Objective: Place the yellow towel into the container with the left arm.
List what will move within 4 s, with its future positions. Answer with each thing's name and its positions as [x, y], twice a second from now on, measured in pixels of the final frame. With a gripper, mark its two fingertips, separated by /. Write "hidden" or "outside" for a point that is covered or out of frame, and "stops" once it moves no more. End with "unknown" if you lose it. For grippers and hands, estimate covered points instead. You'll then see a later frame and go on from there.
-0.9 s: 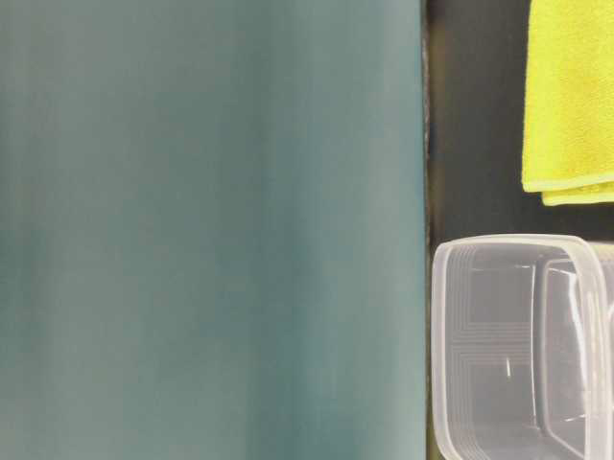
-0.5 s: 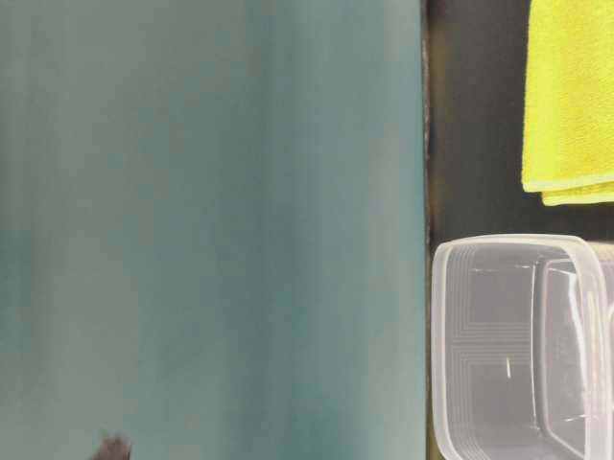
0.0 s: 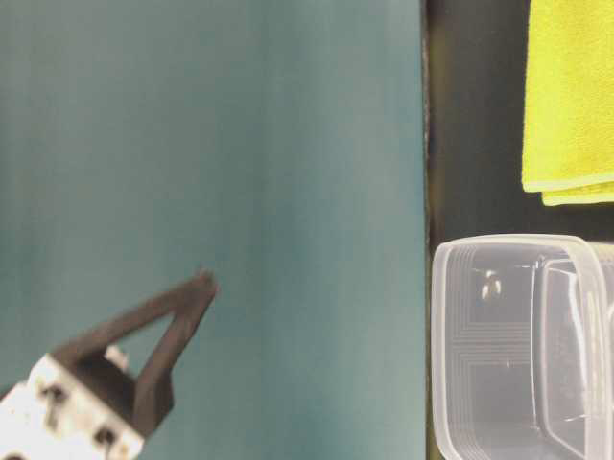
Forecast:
yellow towel: [574, 94] [574, 94] [574, 93] [577, 89] [565, 106] [473, 237] [405, 351] [466, 369] [558, 369]
black robot gripper: [201, 272]/[212, 280] [312, 142]/[319, 147] [476, 64]/[487, 51] [611, 78]/[612, 65] [579, 89]/[590, 85] [450, 235]/[459, 237] [350, 362]/[359, 370] [387, 383]/[400, 394] [363, 349]/[392, 379]

